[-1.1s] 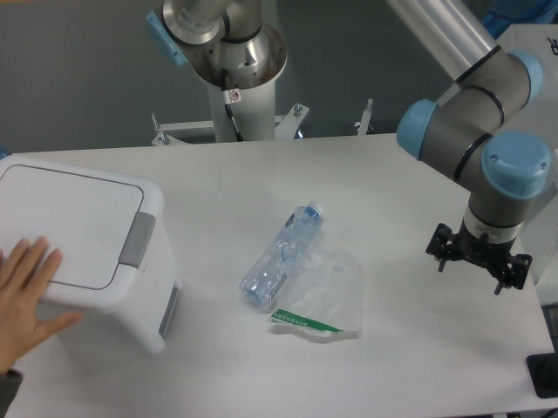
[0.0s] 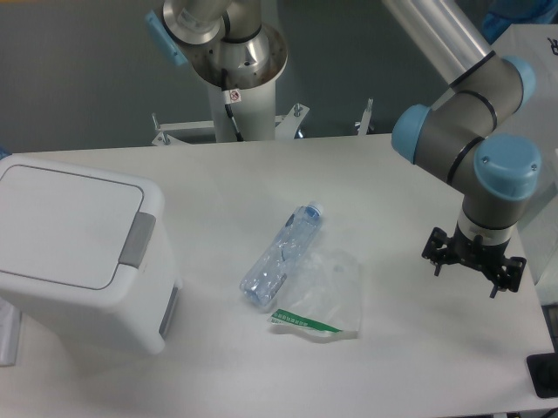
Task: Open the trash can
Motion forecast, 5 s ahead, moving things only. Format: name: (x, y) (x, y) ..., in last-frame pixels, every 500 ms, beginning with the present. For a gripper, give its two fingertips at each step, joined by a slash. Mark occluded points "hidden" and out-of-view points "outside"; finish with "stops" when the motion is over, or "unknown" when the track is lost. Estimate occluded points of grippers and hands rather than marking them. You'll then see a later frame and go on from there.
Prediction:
white trash can lid: (65, 226) (65, 226) (65, 226) (65, 226) (65, 226) (65, 226) (65, 226) (65, 226) (65, 226) (60, 222) (37, 207)
gripper: (493, 291)/(441, 271) (476, 298)/(423, 283) (436, 309)/(379, 297) (381, 304)/(318, 293) (288, 285)/(219, 270) (223, 254)/(156, 235) (210, 263)/(145, 244) (199, 264)/(135, 244) stops

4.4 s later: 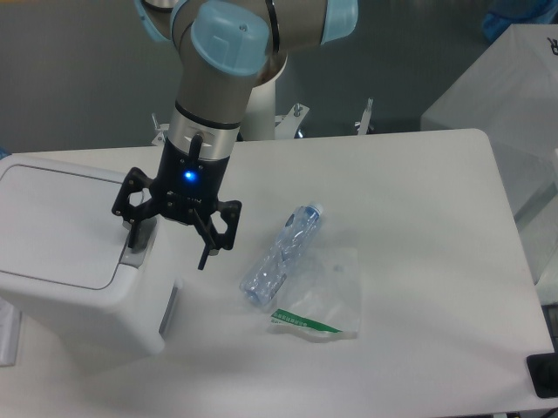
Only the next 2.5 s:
white trash can lid: (65, 226) (43, 210) (20, 195) (7, 186) stops
gripper: (201, 265)/(138, 245) (201, 265)/(138, 246) (203, 265)/(140, 246) (218, 261)/(152, 243) (356, 273)/(292, 261) (476, 305)/(414, 298)

